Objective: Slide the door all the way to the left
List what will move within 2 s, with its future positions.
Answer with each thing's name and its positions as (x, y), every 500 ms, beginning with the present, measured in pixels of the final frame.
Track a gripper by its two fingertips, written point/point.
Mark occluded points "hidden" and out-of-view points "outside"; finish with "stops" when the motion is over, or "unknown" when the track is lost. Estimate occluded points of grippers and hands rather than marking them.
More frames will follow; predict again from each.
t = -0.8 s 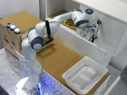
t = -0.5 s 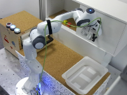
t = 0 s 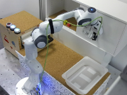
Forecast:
gripper: (97, 34)/(90, 30) (97, 33)/(91, 30) (98, 33)/(91, 30) (97, 33)/(93, 31) (96, 33)/(94, 32)

